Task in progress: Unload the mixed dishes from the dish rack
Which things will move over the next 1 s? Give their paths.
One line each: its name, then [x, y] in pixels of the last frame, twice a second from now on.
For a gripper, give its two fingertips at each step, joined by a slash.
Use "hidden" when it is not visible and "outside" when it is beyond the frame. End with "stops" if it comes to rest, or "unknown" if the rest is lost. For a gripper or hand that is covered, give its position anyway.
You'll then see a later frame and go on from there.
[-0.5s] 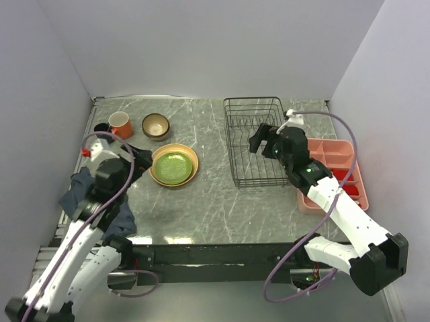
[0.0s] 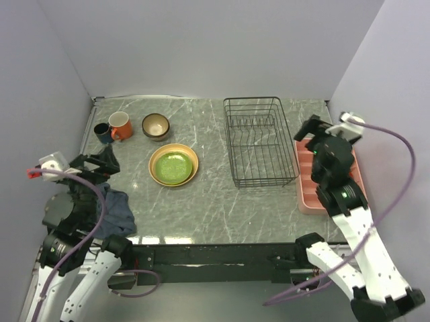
robot's left gripper: [82, 153]/[108, 143] [50, 153]/[80, 140] [49, 147]/[79, 133]
robot's right gripper: [306, 121]/[332, 132] [345, 132]/[372, 148] [344, 133]/[369, 150]

